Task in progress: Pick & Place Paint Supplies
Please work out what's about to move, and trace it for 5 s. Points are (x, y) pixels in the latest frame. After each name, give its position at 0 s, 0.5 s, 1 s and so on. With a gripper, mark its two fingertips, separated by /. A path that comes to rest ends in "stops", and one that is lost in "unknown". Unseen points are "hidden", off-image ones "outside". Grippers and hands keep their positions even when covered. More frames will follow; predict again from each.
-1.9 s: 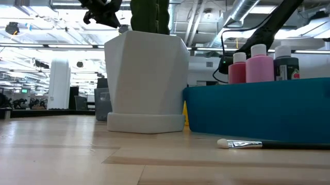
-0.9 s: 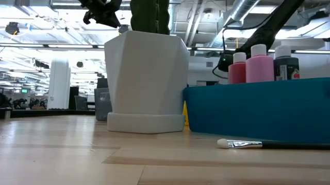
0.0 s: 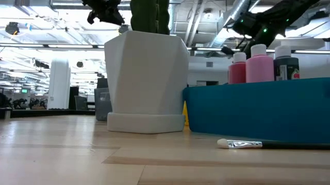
dark-bristled black brush: (245, 58) (220, 37) (194, 16) hidden hidden hidden hidden hidden hidden hidden hidden
robot's left gripper: (122, 24)/(124, 23) (134, 2)/outside outside outside outside outside outside outside outside outside outside
robot's right gripper: (230, 82)/(230, 82) (218, 55)/(218, 55) (194, 16)/(194, 16) outside outside outside outside outside outside outside outside

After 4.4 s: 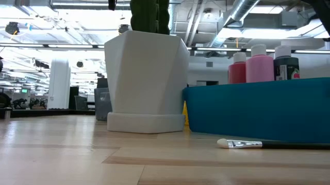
robot's left gripper: outside outside outside (141, 3)/(141, 1) (140, 8)/(140, 6) (140, 8)/(140, 6) (144, 28)/(144, 26) (141, 68)/(142, 67) (127, 93)/(128, 92) (121, 106)/(122, 105) (123, 105)/(124, 104)
robot's right gripper: outside outside outside outside outside/(233, 0) outside/(244, 4) outside/(244, 4) (244, 0)/(243, 5) (244, 1)/(243, 5) (244, 3)/(243, 7) (243, 5)/(243, 9)

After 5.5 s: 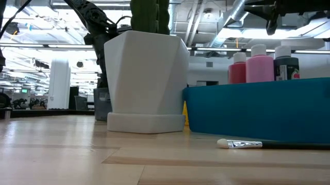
robot's left gripper: (123, 105)/(125, 104) (126, 101)/(128, 99) (128, 74)/(130, 73) (122, 42)/(124, 39) (114, 14)/(116, 9) (96, 2)/outside (82, 3)/outside (85, 5)/outside (85, 5)/outside (83, 8)/(81, 2) (83, 9)/(80, 3)
robot's right gripper: (243, 5)/(243, 9) (243, 5)/(243, 9) (243, 5)/(243, 10) (243, 7)/(243, 11) outside outside outside outside outside outside outside

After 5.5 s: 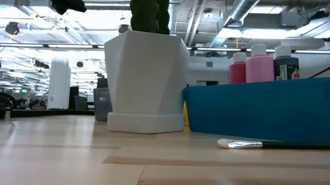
robot's left gripper: (86, 11)/(84, 7) (86, 11)/(84, 7) (88, 8)/(87, 4) (91, 7)/(89, 2) (92, 10)/(91, 5) (92, 10)/(91, 5) (92, 9)/(90, 4) (91, 8)/(89, 3) (91, 8)/(89, 3) (91, 8)/(88, 3) (89, 6)/(86, 1)
robot's right gripper: outside (210, 13)/(211, 23) (204, 80)/(204, 83) (253, 115)/(248, 115) (232, 115)/(229, 115) (237, 139)/(233, 137) (235, 149)/(231, 147) (233, 148)/(233, 148) (228, 101)/(228, 101) (235, 88)/(233, 89) (239, 125)/(229, 122)

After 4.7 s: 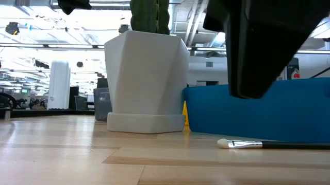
robot's left gripper: (91, 8)/(88, 3) (89, 6)/(85, 1) (89, 6)/(85, 1) (89, 6)/(85, 1) (89, 6)/(85, 1) (89, 6)/(85, 1) (89, 6)/(85, 1) (88, 5)/outside (85, 2)/outside outside outside
robot's right gripper: (248, 93)/(240, 95) (223, 122)/(217, 119) (217, 120)/(212, 116) (224, 145)/(218, 139) (232, 139)/(225, 134) (234, 155)/(229, 150) (230, 148)/(230, 148) (233, 64)/(233, 64) outside outside outside

